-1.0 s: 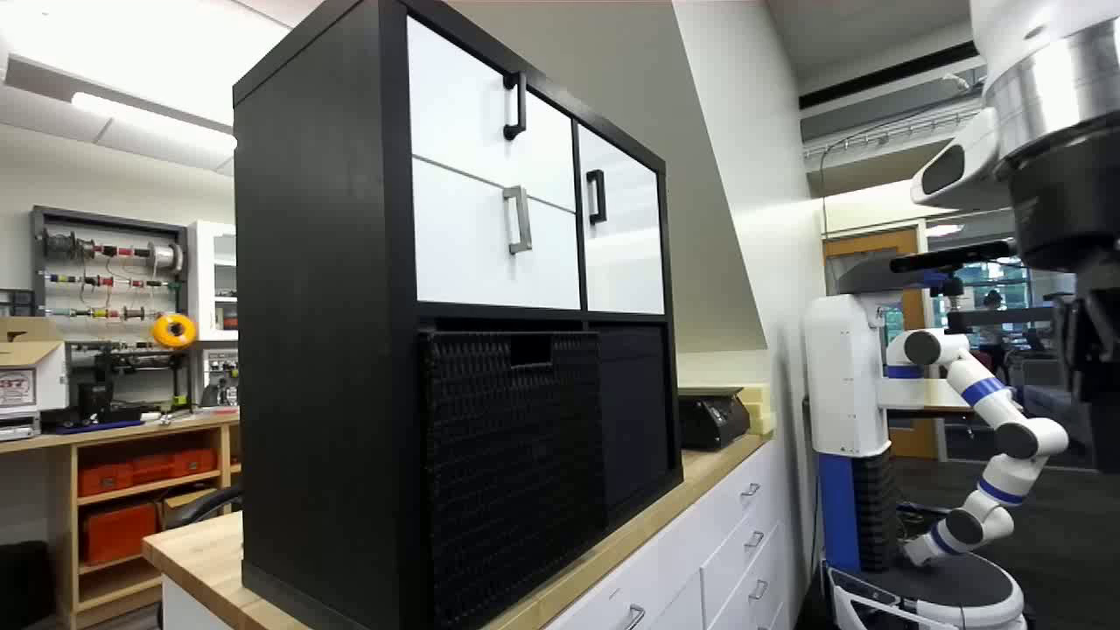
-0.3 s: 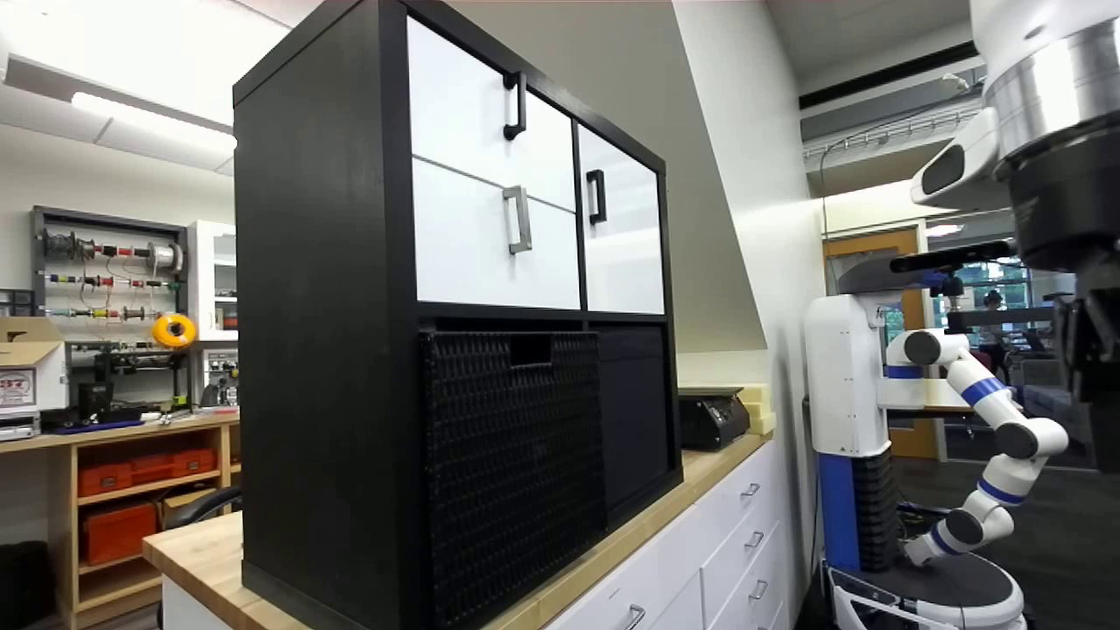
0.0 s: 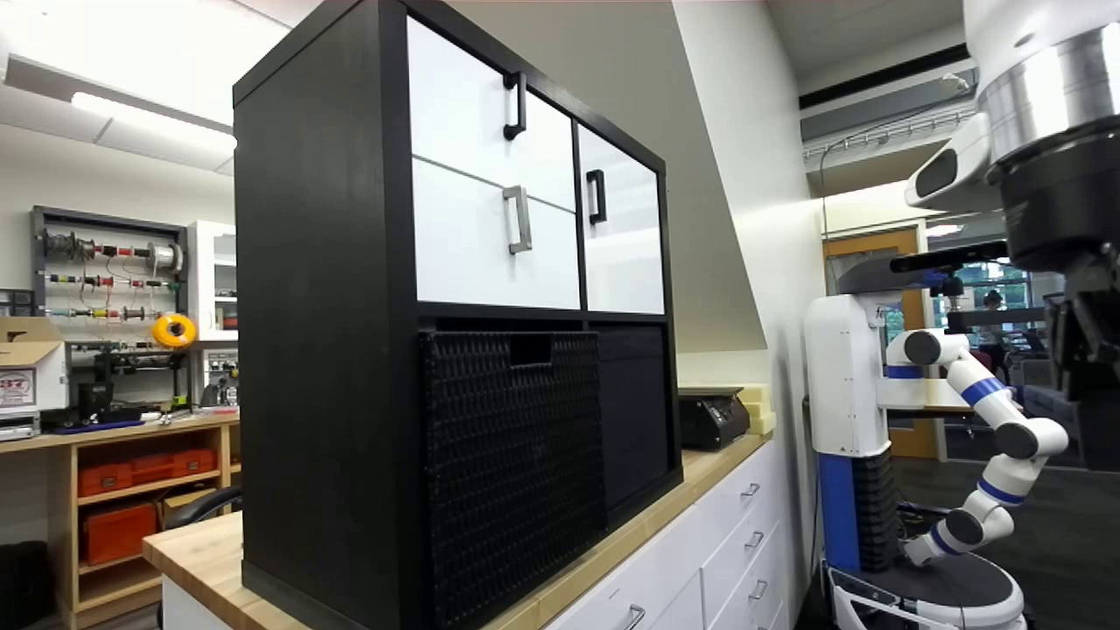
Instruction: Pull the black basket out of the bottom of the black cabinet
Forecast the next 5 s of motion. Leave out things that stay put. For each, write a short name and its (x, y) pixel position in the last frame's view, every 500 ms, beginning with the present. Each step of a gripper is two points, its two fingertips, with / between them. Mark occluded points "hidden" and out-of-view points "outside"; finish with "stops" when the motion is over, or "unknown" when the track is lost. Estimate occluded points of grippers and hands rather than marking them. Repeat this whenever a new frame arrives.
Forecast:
gripper: (1113, 471)/outside (1016, 459)/(1058, 488) (879, 447)/(880, 480) (797, 452)/(780, 480) (750, 443)/(725, 468) (751, 446)/(726, 470) (749, 445)/(725, 470) (709, 420)/(690, 440) (660, 391)/(652, 410) (621, 358)/(631, 380) (588, 330)/(610, 362)

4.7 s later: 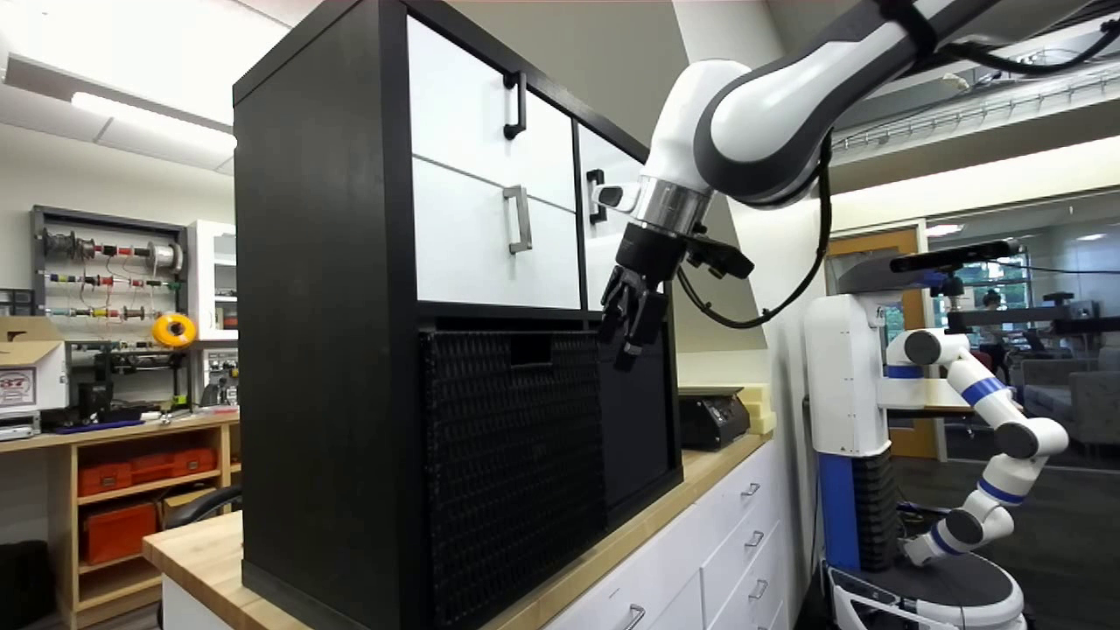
black woven basket: (513, 464) (513, 464) (513, 464) (513, 464) (513, 464) (513, 464) (516, 464) (518, 465) (525, 467) (539, 472) (553, 476)
gripper: (604, 345)/(621, 371) (580, 318)/(603, 353) (580, 317)/(605, 356) (574, 319)/(599, 359) (558, 334)/(581, 374) (548, 340)/(566, 373) (552, 346)/(560, 361) (559, 352)/(563, 357) (580, 354)/(583, 358) (609, 352)/(612, 355) (631, 351)/(636, 356)

